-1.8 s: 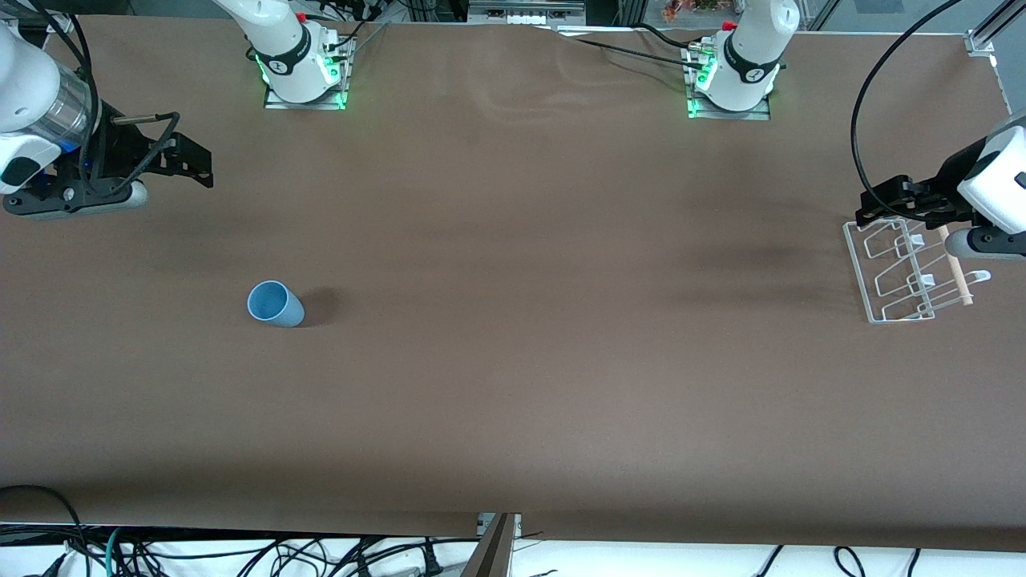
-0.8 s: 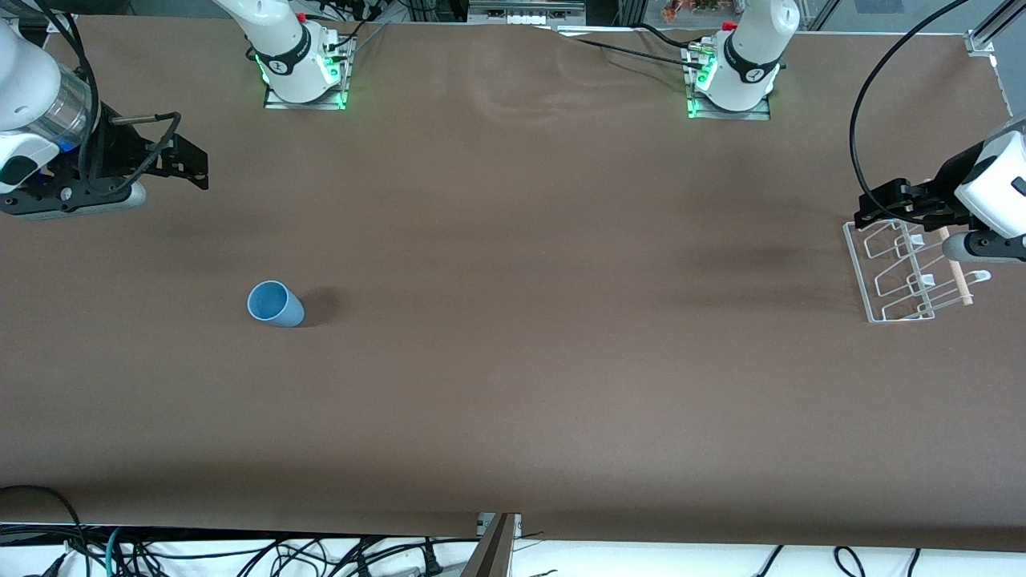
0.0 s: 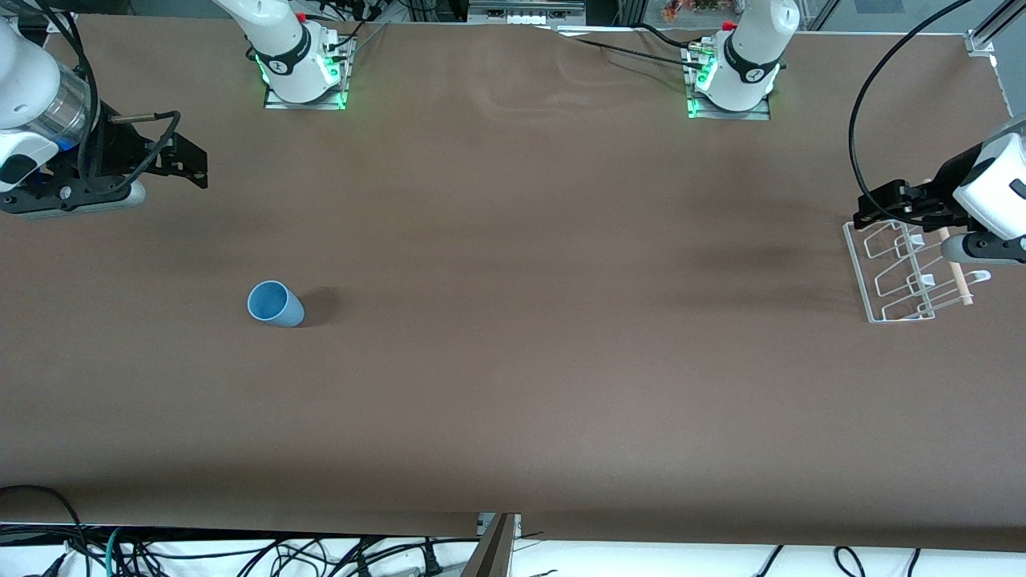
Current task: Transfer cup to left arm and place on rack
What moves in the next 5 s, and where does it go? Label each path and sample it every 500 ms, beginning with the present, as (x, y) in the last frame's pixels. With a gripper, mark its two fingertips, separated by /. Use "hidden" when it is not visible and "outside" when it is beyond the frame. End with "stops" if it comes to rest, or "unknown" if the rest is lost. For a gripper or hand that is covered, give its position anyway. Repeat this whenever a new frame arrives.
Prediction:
blue plastic cup: (276, 303) (276, 303) (276, 303) (276, 303) (276, 303) (276, 303) (276, 303) (277, 304) (278, 305) (308, 300) (397, 277)
robot's left gripper: (857, 222)/(921, 225) (856, 222)/(920, 225) (856, 222)/(920, 225) (856, 222)/(920, 225) (856, 222)/(920, 225) (857, 223)/(920, 225) (856, 223)/(919, 226) (854, 225)/(916, 228) (851, 233)/(914, 236) (833, 238)/(895, 243) (755, 244)/(810, 269)
robot's right gripper: (137, 191)/(202, 183) (137, 191)/(202, 183) (132, 193)/(198, 183) (132, 193)/(198, 183) (131, 194)/(197, 184) (152, 243)/(210, 234) (212, 292)/(259, 285) (219, 308)/(263, 301) (258, 314)/(270, 313) (287, 303)/(289, 303) (381, 268)/(383, 269)

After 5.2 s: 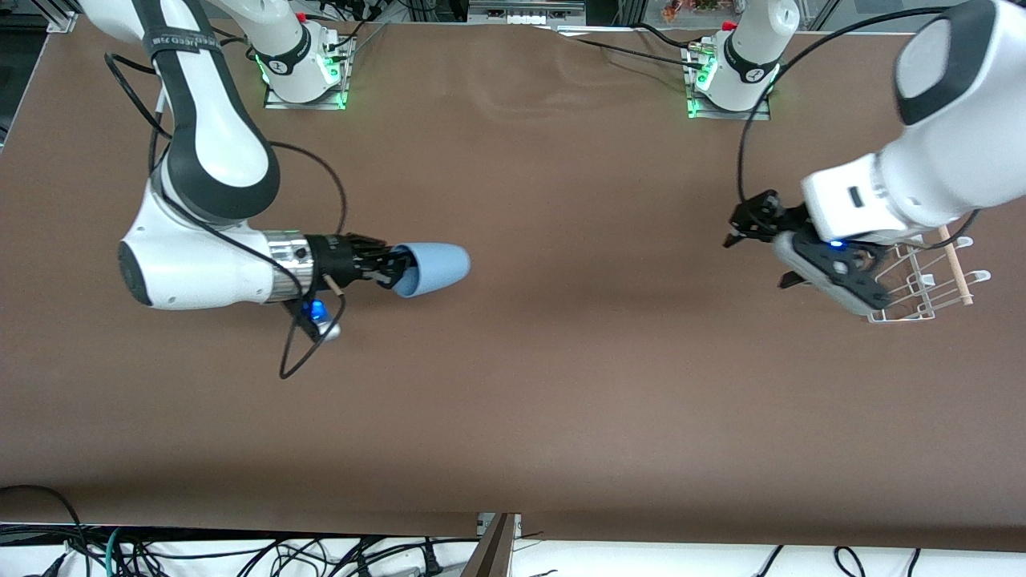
blue plastic cup: (430, 268) (505, 263) (563, 260) (564, 263) (564, 264) (564, 264) (562, 264) (570, 265) (611, 269) (651, 274) (801, 275)
robot's left gripper: (731, 243)/(783, 279) (658, 237)/(691, 294) (608, 218)/(628, 278) (580, 236)/(595, 291) (575, 242)/(590, 295) (564, 239)/(584, 293) (561, 252)/(578, 295) (560, 253)/(576, 295) (562, 252)/(579, 295) (633, 254)/(654, 297) (822, 259)/(844, 300)
robot's right gripper: (413, 257)/(414, 258) (515, 239)/(515, 241) (560, 237)/(561, 239) (565, 239)/(565, 241) (566, 239)/(566, 242) (566, 237)/(567, 240) (564, 238)/(564, 241) (562, 239)/(562, 242) (531, 236)/(533, 283) (404, 239)/(407, 302) (246, 181)/(269, 211)

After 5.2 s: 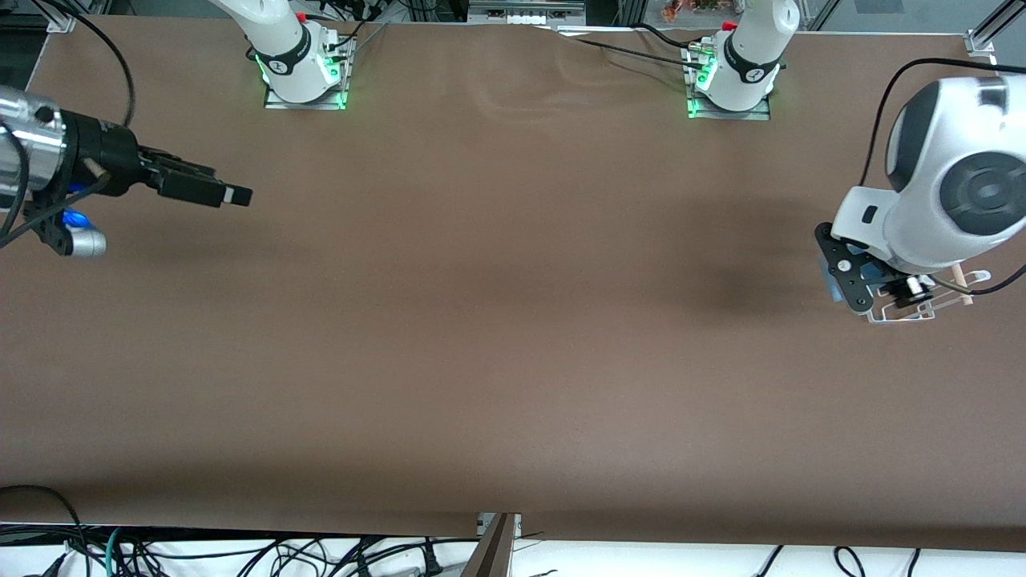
blue plastic cup: (851, 276) (977, 245) (984, 233) (958, 208) (938, 193) (934, 201) (928, 204) (903, 220) hidden hidden (883, 226)
robot's left gripper: (865, 246)/(886, 287) (961, 225)/(983, 265) (983, 210)/(994, 250) (960, 178)/(969, 215) (944, 177)/(953, 213) (940, 183)/(948, 219) (938, 188)/(946, 222) (930, 193)/(942, 233) (904, 205)/(939, 241) (881, 227)/(938, 254) (853, 206)/(920, 217)
robot's right gripper: (215, 178)/(250, 198) (161, 202)/(220, 201) (144, 212)/(207, 209) (129, 216)/(195, 213) (118, 217)/(185, 214) (119, 217)/(185, 214) (117, 217)/(184, 214) (118, 217)/(184, 214) (116, 218)/(183, 215) (118, 218)/(185, 216) (125, 224)/(191, 221)

